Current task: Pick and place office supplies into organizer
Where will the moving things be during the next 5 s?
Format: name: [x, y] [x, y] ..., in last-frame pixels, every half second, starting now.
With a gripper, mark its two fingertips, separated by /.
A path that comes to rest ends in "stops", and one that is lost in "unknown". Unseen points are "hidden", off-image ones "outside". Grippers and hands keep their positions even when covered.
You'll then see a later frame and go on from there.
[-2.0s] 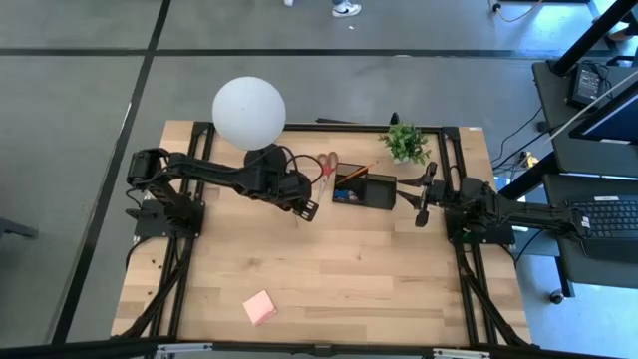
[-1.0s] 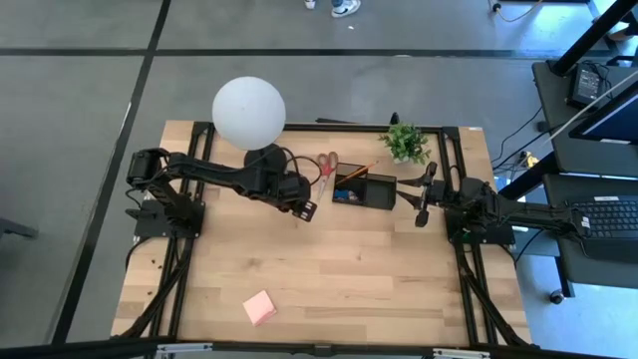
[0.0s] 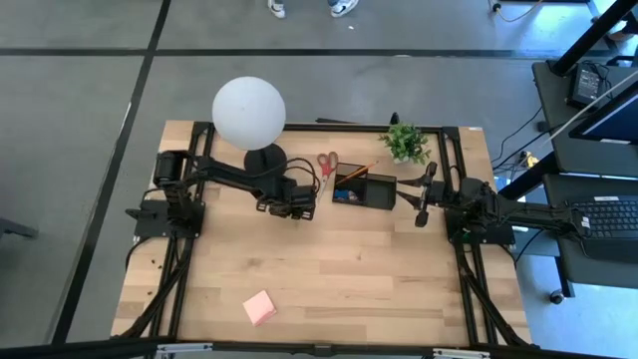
light wooden pencil: [296, 203] [296, 203] [295, 202] [293, 202] [295, 207] [346, 211] [351, 195] [356, 178] [361, 162] stops
robot's left gripper: [288, 212]/[296, 213] [285, 214]/[293, 215] [286, 215]/[289, 215] [288, 215]/[289, 215] [295, 226]/[296, 226] [333, 225]/[333, 226] [348, 180]/[348, 181] [354, 163]/[354, 165] [357, 166]/[357, 167] stops

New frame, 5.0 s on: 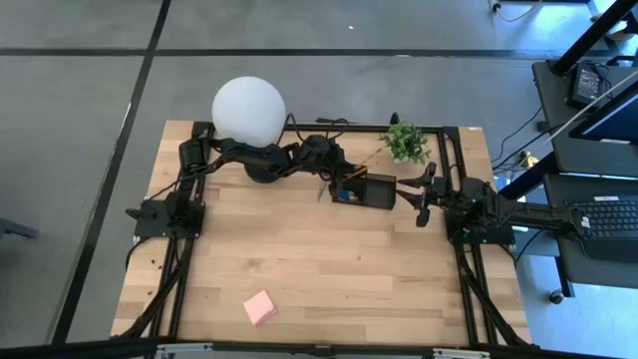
robot's left gripper: [355, 168]/[356, 169] [355, 169]/[355, 171] [355, 169]/[355, 173] [355, 169]/[356, 172] [357, 161]/[358, 166] [327, 173]/[330, 180] [306, 180]/[312, 186] [317, 184]/[323, 188] [322, 188]/[327, 192] stops

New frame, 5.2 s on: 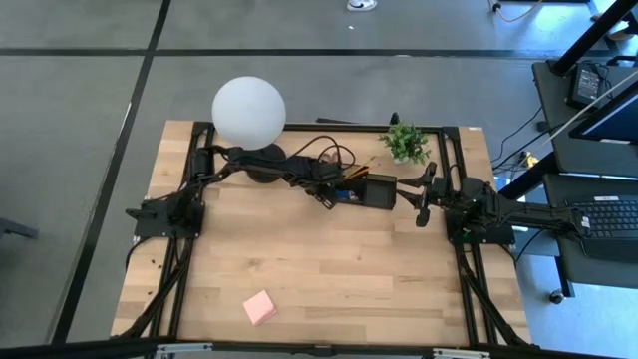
red-handled scissors: [325, 173] [326, 174] [321, 179] [313, 192] [311, 194] [311, 194] [311, 195] [311, 195] [309, 197] [306, 203] [328, 189]
robot's left gripper: [316, 191]/[321, 196] [316, 194]/[317, 195] [300, 204]/[301, 205] [286, 222]/[286, 222] [310, 205]/[313, 209] [317, 181]/[324, 186] [317, 183]/[323, 188] [317, 186]/[322, 190] [317, 187]/[321, 190] [314, 193]/[317, 197] [358, 169]/[359, 174]

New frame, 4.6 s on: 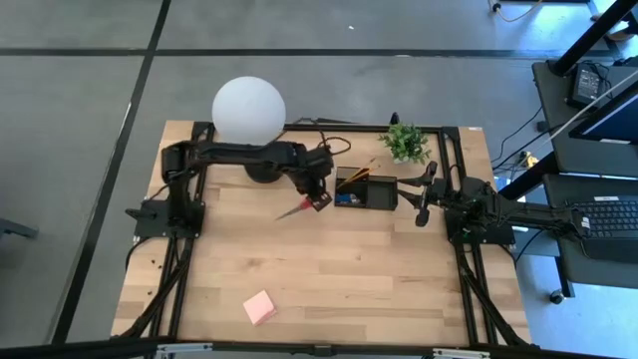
red-handled scissors: [305, 204] [334, 185] [362, 166] [371, 159] [364, 163] [361, 166] [361, 170] stops
robot's left gripper: [317, 196]/[320, 199] [367, 156]/[367, 162] [381, 150]/[381, 156] [379, 151]/[379, 156] [368, 153]/[369, 158] [365, 158]/[366, 163] [363, 159]/[365, 165] [367, 151]/[369, 159] [357, 200]/[354, 209] [292, 256]/[294, 267] [263, 308]/[269, 318]

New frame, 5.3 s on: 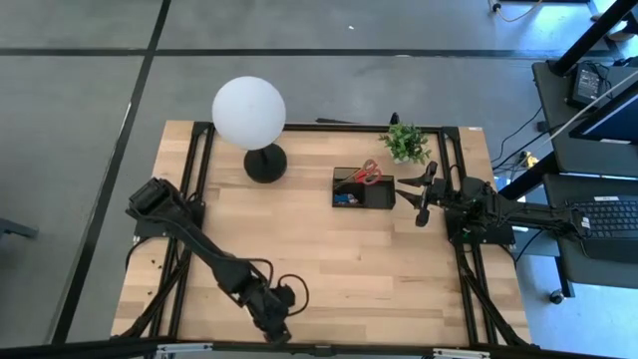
robot's left gripper: [277, 329]/[282, 339] [293, 342]/[299, 350] [285, 327]/[293, 334] [267, 316]/[275, 326] [259, 308]/[268, 317] [259, 311]/[267, 320] [258, 316]/[266, 325] [257, 318]/[262, 325] [258, 320]/[260, 322] [259, 320]/[259, 320] [282, 295]/[282, 295]

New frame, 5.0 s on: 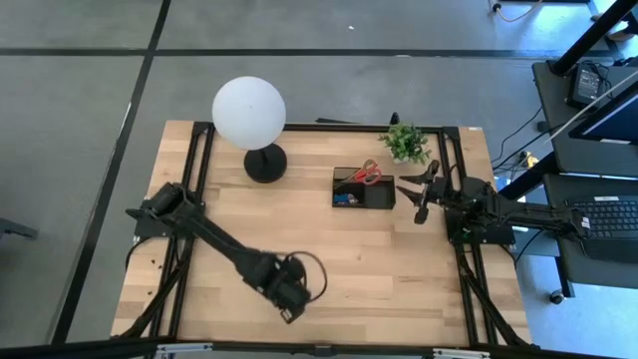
pink sticky note pad: hidden hidden [370, 178] [377, 157] [374, 154] [372, 155] [371, 157] [369, 160] stops
robot's left gripper: [282, 295]/[282, 295] [327, 232]/[327, 232] [366, 176]/[366, 176] [367, 163]/[367, 163] [363, 159]/[363, 159] [361, 160]/[361, 160] [358, 162]/[358, 162] stops
robot's right gripper: [396, 188]/[398, 179] [406, 173]/[410, 165] [417, 175]/[419, 168] [419, 178]/[419, 169] [421, 169]/[422, 162] [421, 173]/[423, 156] [393, 170]/[399, 147] [373, 176]/[372, 152] [364, 185]/[361, 163] [362, 178]/[360, 162] [362, 176]/[360, 164]

